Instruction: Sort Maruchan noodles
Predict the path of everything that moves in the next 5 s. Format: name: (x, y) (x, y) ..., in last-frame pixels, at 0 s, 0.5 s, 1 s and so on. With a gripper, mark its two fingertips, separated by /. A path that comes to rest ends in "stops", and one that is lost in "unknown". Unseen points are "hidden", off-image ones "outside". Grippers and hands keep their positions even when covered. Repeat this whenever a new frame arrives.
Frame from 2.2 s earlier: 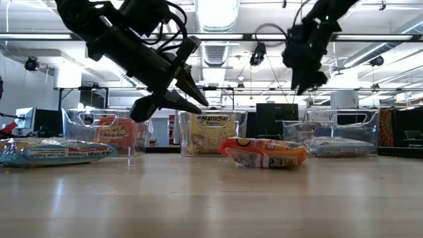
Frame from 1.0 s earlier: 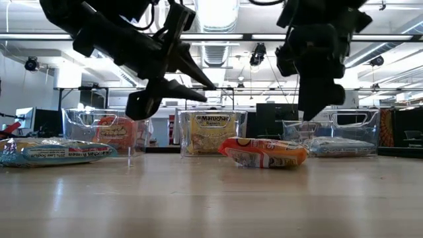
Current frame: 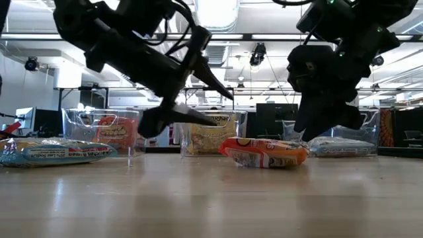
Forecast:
orange noodle packet: (262, 153) (264, 153) (260, 152) (257, 150) (254, 145) (256, 141) (258, 141) (253, 117) (217, 100) (161, 89) (116, 85)
robot's left gripper: (217, 122)/(232, 99) (231, 139)/(247, 117) (228, 147)/(244, 127) (226, 149)/(242, 129) (227, 147)/(243, 127) (246, 147)/(260, 125) (254, 146)/(263, 133) (250, 127)/(259, 114) (216, 95)/(224, 85) (155, 70)/(161, 65) (111, 81)/(116, 81)
robot's right gripper: (296, 131)/(303, 139) (303, 142)/(311, 149) (307, 153)/(315, 160) (291, 132)/(298, 140) (288, 154)/(296, 161) (289, 155)/(297, 162) (294, 156)/(300, 163) (294, 109)/(298, 120) (293, 69)/(293, 82) stops

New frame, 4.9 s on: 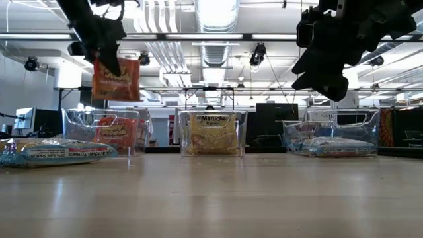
orange noodle packet: (116, 79) (114, 108) (113, 124) (120, 126) (120, 131) stops
robot's left gripper: (113, 76)/(118, 75) (111, 103)/(114, 103) (108, 120)/(109, 122) (121, 118)/(122, 119) (121, 125)/(123, 125) (110, 112)/(115, 114) (116, 96)/(122, 94) (126, 83)/(132, 75) (67, 85)/(82, 69) outside outside

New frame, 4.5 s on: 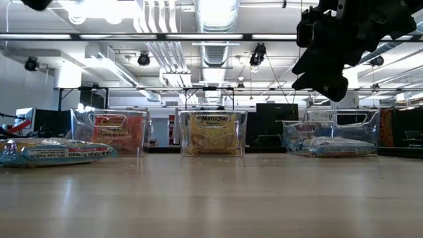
orange noodle packet: hidden hidden hidden hidden (12, 129) (12, 129) (16, 133) (14, 134) (12, 135) stops
light blue ramen packet: hidden hidden hidden (10, 157) (46, 163) (46, 163) (52, 162) stops
robot's right gripper: (293, 72)/(293, 85) (293, 72)/(293, 85) (293, 72)/(293, 85) (293, 72)/(293, 85) (294, 72)/(293, 85) (293, 72)/(293, 85) (294, 72)/(293, 85) (293, 72)/(293, 85) (291, 73)/(291, 86) (268, 63)/(272, 77) (240, 15)/(244, 34)

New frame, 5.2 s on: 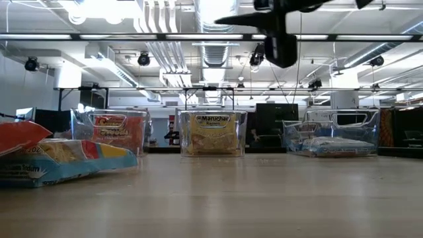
orange noodle packet: (10, 138) (14, 149) (23, 160) (31, 166) (38, 172) (46, 174) (52, 170) (58, 166) (71, 163) (86, 161) (77, 119)
robot's left gripper: outside outside outside outside outside outside (1, 179)/(34, 141) outside/(24, 130) outside outside (15, 34)/outside
robot's right gripper: outside/(215, 21) outside/(133, 34) (47, 36)/(78, 93) (74, 81)/(119, 146) (97, 117)/(137, 165) (109, 133)/(145, 172) (100, 120)/(133, 161) (108, 130)/(121, 146) (110, 122)/(119, 136) (132, 130)/(136, 138) (107, 89)/(111, 100)

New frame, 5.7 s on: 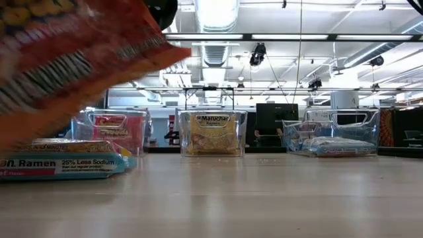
orange noodle packet: (56, 46) (52, 61) (48, 50) (62, 51) (96, 54) (147, 51) (123, 75) (114, 109) (114, 130) (115, 132) (115, 133)
robot's left gripper: (29, 42)/outside (55, 43)/outside (58, 43)/outside (56, 33)/(50, 16) (112, 35)/(114, 23) (150, 44)/(153, 41) (123, 67)/(126, 67) (116, 103)/(118, 104) (115, 125)/(117, 127) (114, 119)/(117, 122) (118, 105)/(122, 109)
robot's right gripper: outside outside outside outside outside (259, 6)/(253, 13) (262, 67)/(261, 70) (255, 79)/(256, 81) stops

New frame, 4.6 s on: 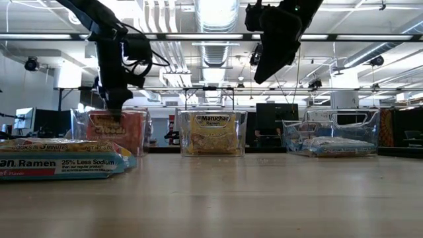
light blue ramen packet: (56, 160) (56, 160) (56, 160) (56, 160) (56, 160) (56, 160) (111, 159) (150, 158) (167, 157) (171, 157) (160, 158)
robot's left gripper: (114, 117)/(116, 120) (122, 102)/(126, 105) (156, 80)/(161, 75) (111, 78)/(119, 65) (16, 104)/(35, 90) outside/(5, 139) (45, 179)/(65, 166) (68, 188)/(88, 178) (116, 139)/(131, 125) (151, 134)/(164, 121) (137, 153)/(150, 141)
robot's right gripper: (257, 80)/(258, 83) (256, 80)/(258, 82) (256, 66)/(259, 72) (202, 31)/(204, 48) (147, 66)/(153, 88) (133, 77)/(140, 99) (173, 129)/(182, 145) (194, 101)/(200, 113) (194, 98)/(200, 109) (197, 102)/(203, 112) (215, 120)/(221, 128)

